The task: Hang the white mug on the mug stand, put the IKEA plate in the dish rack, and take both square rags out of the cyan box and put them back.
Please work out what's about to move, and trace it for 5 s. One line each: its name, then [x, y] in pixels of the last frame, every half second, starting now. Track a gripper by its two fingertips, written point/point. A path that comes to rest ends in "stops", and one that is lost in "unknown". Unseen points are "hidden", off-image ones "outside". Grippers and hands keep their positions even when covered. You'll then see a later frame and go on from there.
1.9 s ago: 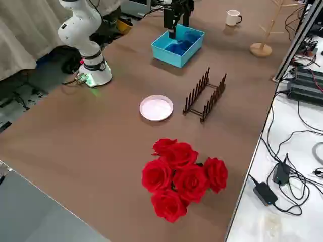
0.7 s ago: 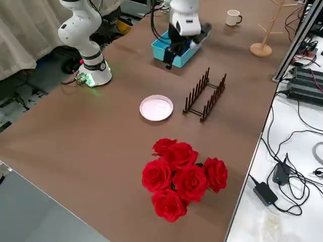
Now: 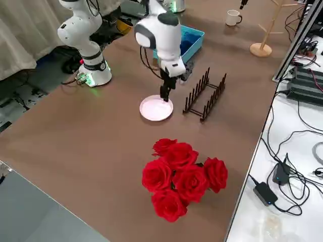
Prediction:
white mug: [233, 18] [237, 17] [241, 16] [246, 15] [255, 12] [264, 9] [268, 9] [268, 11] [270, 14] [272, 18] [273, 20]
pink plate: [156, 108] [156, 108] [156, 108] [157, 107] [158, 105] [159, 102] [165, 95] [174, 85] [183, 78] [191, 72] [196, 75]
robot's left gripper: [242, 7]/[245, 3] [235, 15]/[239, 11] [237, 15]/[238, 15] [252, 8]/[252, 8] outside [273, 1]/[273, 1] [273, 5]/[274, 4] [275, 4]/[276, 4] [277, 4]/[277, 4] [275, 9]/[277, 9] [271, 5]/outside
robot's right gripper: [166, 101]/[173, 89] [161, 117]/[166, 105] [155, 120]/[159, 108] [154, 125]/[156, 115] [154, 122]/[155, 120] [155, 117]/[155, 117] [159, 104]/[159, 104] [170, 95]/[170, 95] [182, 83]/[183, 83] [192, 66]/[192, 65] [196, 63]/[196, 63]

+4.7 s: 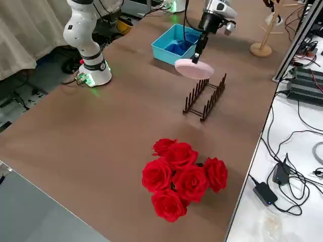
pink plate: [194, 69] [198, 79] [201, 89] [201, 91] [200, 92] [199, 96] [199, 98] stops
blue square rag: [189, 41] [189, 41] [189, 41] [189, 41] [189, 41] [189, 41] [188, 41] [192, 37] [202, 25] [212, 14] [223, 12]
robot's left gripper: [275, 9]/[279, 7] outside outside outside [193, 18]/[204, 16] [188, 38]/[197, 34] [191, 43]/[196, 40] [195, 41]/[195, 41] [203, 22]/[203, 22] outside outside
robot's right gripper: [194, 62]/[194, 62] [197, 69]/[198, 69] [197, 78]/[197, 79] [196, 79]/[196, 79] [195, 80]/[195, 81] [193, 82]/[196, 85] [192, 76]/[200, 84] [199, 70]/[208, 77] [199, 60]/[209, 62] [205, 54]/[214, 49] [197, 47]/[206, 40]

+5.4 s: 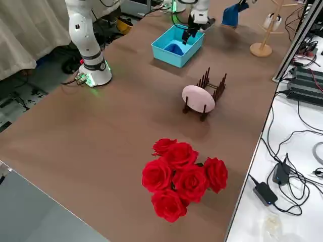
blue square rag: [174, 50] [174, 50] [174, 50] [176, 49] [178, 47] [179, 48] [177, 59] [175, 69] [172, 86] [165, 102] [152, 117]
blue square rag: [232, 16] [236, 12] [240, 8] [239, 13] [236, 21] [234, 25] [235, 15] [236, 6] [234, 12] [234, 14] [235, 7]
robot's left gripper: [240, 7]/[240, 7] [243, 7]/[243, 7] outside [245, 12]/[245, 12] [241, 22]/[241, 22] [235, 22]/[236, 22] [237, 12]/[238, 12] outside [242, 8]/[242, 8] [239, 17]/[239, 16] outside
robot's right gripper: [185, 44]/[193, 37] [173, 45]/[180, 39] [171, 48]/[178, 43] [172, 51]/[175, 49] [175, 50]/[176, 50] [181, 37]/[181, 37] [180, 37]/[181, 37] [175, 60]/[176, 59] [174, 75]/[174, 75] [163, 100]/[163, 99] [150, 114]/[150, 113]

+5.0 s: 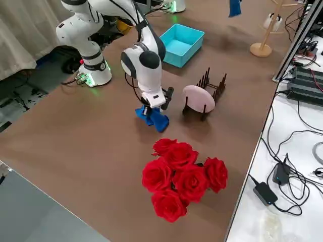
blue square rag: [152, 117] [155, 115] [160, 104] [166, 92] [170, 78] [173, 60] [174, 47] [175, 34] [174, 43] [175, 49] [175, 49]
blue square rag: [235, 7] [216, 7] hidden hidden hidden [189, 40] stops
robot's left gripper: outside outside outside [190, 10]/[190, 10] [190, 23]/[191, 23] [192, 23]/[197, 21] [217, 7]/[223, 2] outside outside stops
robot's right gripper: [150, 114]/[150, 113] [157, 110]/[157, 110] [172, 92]/[172, 92] [173, 83]/[173, 83] [172, 68]/[172, 68] [174, 50]/[175, 50] [177, 32]/[177, 31] [175, 24]/[176, 24] [174, 35]/[175, 35] [171, 39]/[179, 36] [183, 49]/[195, 44]

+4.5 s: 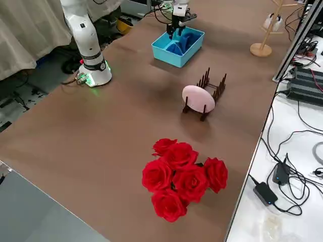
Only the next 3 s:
robot's right gripper: [171, 39]/[179, 36] [183, 49]/[195, 44] [184, 66]/[195, 57] [166, 64]/[177, 51] [169, 61]/[180, 48] [171, 50]/[182, 37] [168, 46]/[180, 34]

